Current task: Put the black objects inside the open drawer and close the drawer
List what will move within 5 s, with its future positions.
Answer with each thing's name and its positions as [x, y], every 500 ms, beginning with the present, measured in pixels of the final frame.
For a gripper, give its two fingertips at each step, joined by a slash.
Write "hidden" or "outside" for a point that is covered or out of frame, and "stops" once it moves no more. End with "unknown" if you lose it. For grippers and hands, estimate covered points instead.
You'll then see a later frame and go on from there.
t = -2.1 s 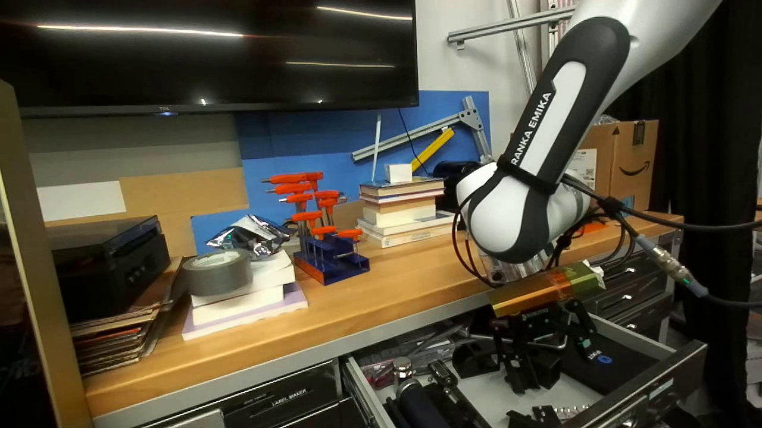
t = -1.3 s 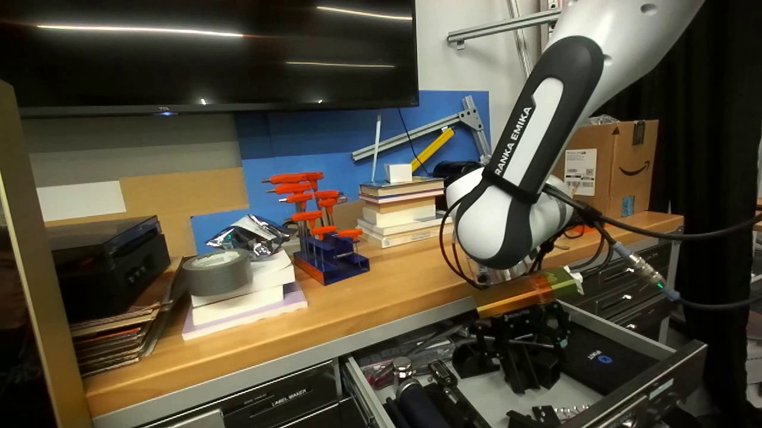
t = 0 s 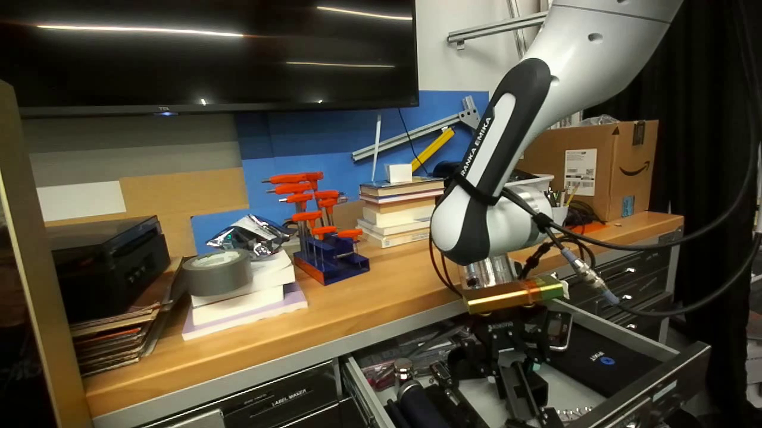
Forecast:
black plastic bracket: [523, 389] [551, 412] [558, 416] [558, 416] [556, 415] [555, 414] [555, 414] [555, 414] [555, 414] [554, 413] [540, 404]
black metal tool drawer: [523, 383] [548, 395] [554, 398] [554, 398] [554, 398] [554, 398] [554, 398] [554, 398] [554, 398] [553, 398] [541, 392]
gripper: [527, 391]/[504, 396] [557, 425]/outside outside outside outside [524, 421]/outside [536, 384]/[490, 399] [607, 344]/[554, 369] [714, 382]/[639, 416] outside outside

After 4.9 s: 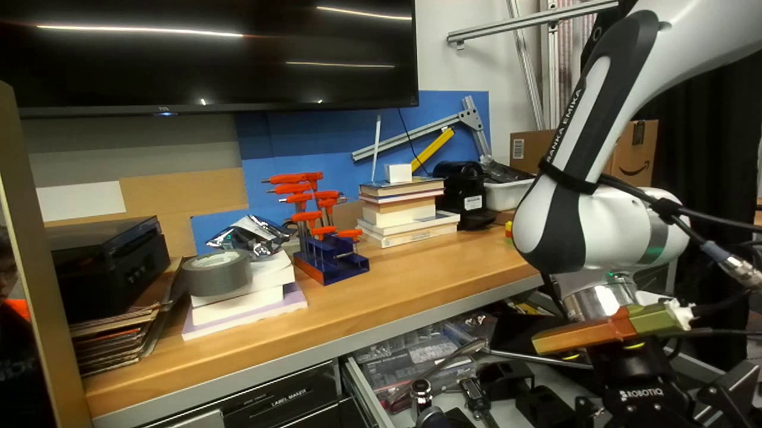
black plastic bracket: [547, 409] [499, 372] hidden hidden hidden hidden hidden hidden hidden hidden hidden
black metal tool drawer: [547, 395] [505, 377] [474, 361] [451, 349] stops
gripper: outside outside [523, 423]/[482, 387] [480, 410]/[453, 372] [437, 406]/[420, 366] [437, 410]/[416, 370] [452, 427]/[413, 390] [524, 402]/[462, 386] [536, 396]/[472, 397] outside [461, 422]/[411, 414]

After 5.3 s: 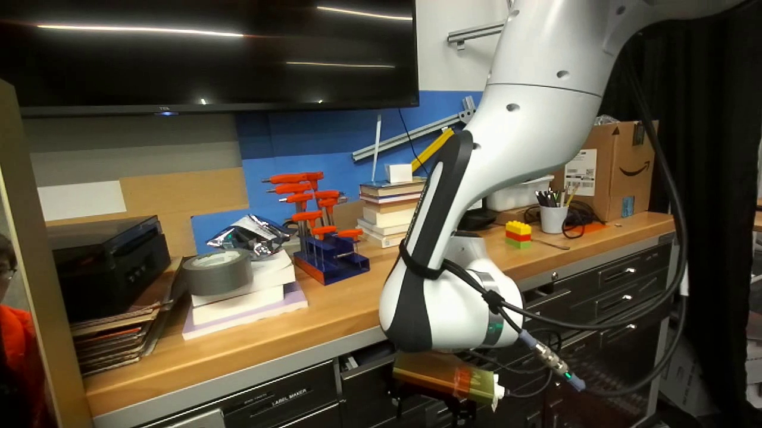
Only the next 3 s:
gripper: outside/[400, 418] outside/[396, 421] [492, 362]/[442, 371] [560, 267]/[512, 275] [627, 190]/[580, 191] [637, 190]/[591, 191] [637, 190]/[590, 191]

